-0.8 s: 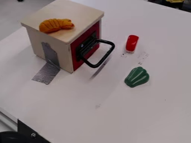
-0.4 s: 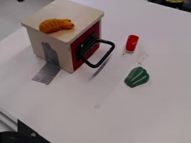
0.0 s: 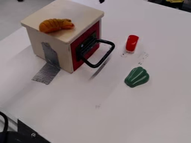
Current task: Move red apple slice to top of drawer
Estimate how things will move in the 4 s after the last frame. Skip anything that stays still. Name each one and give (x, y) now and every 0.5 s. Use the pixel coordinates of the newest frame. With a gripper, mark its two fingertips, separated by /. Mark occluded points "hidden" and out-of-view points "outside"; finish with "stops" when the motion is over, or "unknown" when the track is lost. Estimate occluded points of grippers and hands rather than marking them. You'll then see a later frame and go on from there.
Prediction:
red and white toy apple slice: (132, 44) (132, 44) (132, 44) (132, 44) (131, 44) (126, 22) (121, 0) hidden (41, 4)
black robot gripper: (77, 0)/(101, 3) (103, 15)/(125, 20) (116, 30)/(136, 35) (119, 42)/(139, 47) (122, 44)/(137, 49) outside outside outside (35, 7)/(48, 6)

